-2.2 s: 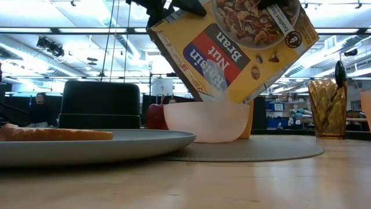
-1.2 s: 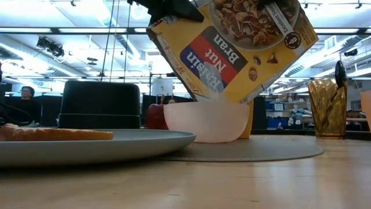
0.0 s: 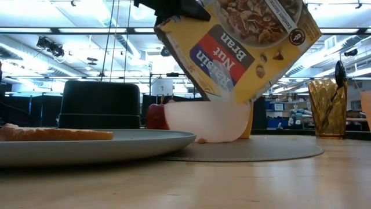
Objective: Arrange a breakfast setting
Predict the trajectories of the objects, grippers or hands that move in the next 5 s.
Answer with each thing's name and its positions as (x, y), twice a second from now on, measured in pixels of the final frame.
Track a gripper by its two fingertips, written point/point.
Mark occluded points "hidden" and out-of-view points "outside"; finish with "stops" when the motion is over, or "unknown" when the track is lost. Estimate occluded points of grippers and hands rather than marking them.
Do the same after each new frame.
yellow Raisin Nut Bran cereal box: (238, 30) (241, 27) (233, 25) (231, 30) (232, 27) (234, 24) (233, 22) (232, 23) (230, 24) (229, 28) (224, 34)
robot's left gripper: (208, 17)/(208, 16) (208, 21)/(209, 20) (203, 9)/(203, 9) (202, 13)/(202, 13) (203, 10)/(203, 10) (202, 10)/(202, 9) (201, 14)/(201, 14) (200, 18)/(200, 18) (196, 18)/(196, 18) stops
robot's right gripper: outside outside outside (282, 2)/(266, 16) (298, 24)/(281, 33) (291, 21)/(282, 27) outside/(263, 3) outside outside outside (285, 13)/(270, 24)

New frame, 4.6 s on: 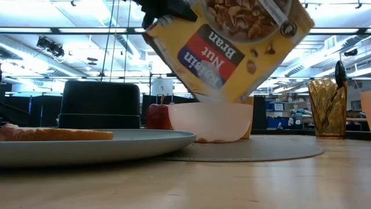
yellow Raisin Nut Bran cereal box: (228, 29) (223, 34) (225, 26) (229, 17) (232, 8) (237, 8) (240, 15) (236, 16) (235, 18) (234, 23) (232, 23)
robot's left gripper: (195, 19)/(195, 18) (195, 18)/(195, 18) (199, 7)/(199, 6) (200, 0)/outside outside outside outside outside outside outside outside
robot's right gripper: outside (286, 15)/(271, 26) (271, 1)/(259, 11) (304, 18)/(286, 28) (285, 8)/(276, 15) (291, 3)/(282, 11) (292, 17)/(284, 23) (285, 16)/(277, 23) (286, 18)/(279, 24) (279, 21)/(275, 28) (279, 20)/(274, 28)

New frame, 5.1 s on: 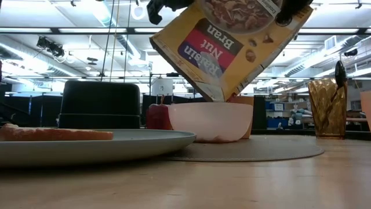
yellow Raisin Nut Bran cereal box: (231, 23) (234, 23) (231, 20) (224, 17) (217, 14) (217, 15) (216, 14) (218, 10) (228, 7) (247, 2) hidden
robot's left gripper: outside outside (207, 0)/(208, 0) outside outside outside outside outside outside outside outside
robot's right gripper: (277, 20)/(272, 27) (281, 20)/(275, 27) (279, 13)/(272, 19) (268, 5)/(261, 12) (257, 1)/(252, 9) outside/(253, 6) outside/(252, 6) outside/(255, 6) outside/(265, 6) (286, 11)/(282, 20) outside

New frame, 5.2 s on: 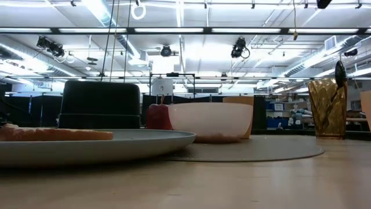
yellow Raisin Nut Bran cereal box: hidden hidden hidden hidden hidden (201, 0) (204, 24) (210, 65) (225, 80) (228, 86) (227, 91)
robot's left gripper: outside outside outside outside outside outside (190, 16)/(190, 16) (193, 53)/(193, 53) (212, 71)/(212, 71) (211, 83)/(212, 82) (203, 85)/(205, 84)
robot's right gripper: outside outside outside outside outside outside outside outside (242, 4)/(247, 15) (244, 4)/(248, 17) (243, 2)/(248, 18)

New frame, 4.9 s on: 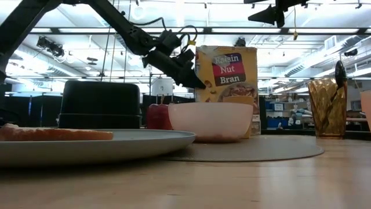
robot's left gripper: (205, 88)/(206, 87) (202, 74)/(204, 73) (198, 73)/(200, 72) (182, 74)/(183, 72) (169, 62)/(169, 58) (170, 26)/(169, 17) (185, 7)/outside outside stops
robot's right gripper: (243, 1)/(248, 18) (243, 2)/(248, 19) (243, 2)/(248, 19) (243, 3)/(248, 18) (244, 6)/(248, 19) (257, 12)/(259, 26) (330, 39)/(320, 43) (323, 55)/(311, 56) (323, 55)/(315, 56) (341, 42)/(332, 44) (350, 59)/(337, 59)

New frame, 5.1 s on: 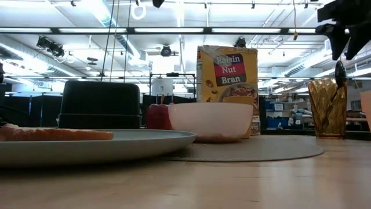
amber textured tumbler: (329, 109) (333, 108) (325, 108) (323, 109) (293, 111) (295, 114) (296, 116) (296, 117) (297, 122) stops
black spoon: (334, 95) (337, 95) (333, 93) (328, 92) (313, 71) (313, 74) (314, 75) (312, 78) (317, 91) (319, 75) (310, 57)
robot's right gripper: (349, 60)/(336, 60) (353, 71)/(343, 72) (348, 71)/(346, 71) (347, 71)/(346, 71) (330, 53)/(330, 53) (326, 57)/(326, 57) (326, 57)/(326, 57) (323, 60)/(322, 60) (328, 70)/(328, 70) (328, 47)/(327, 47) (302, 12)/(302, 12)

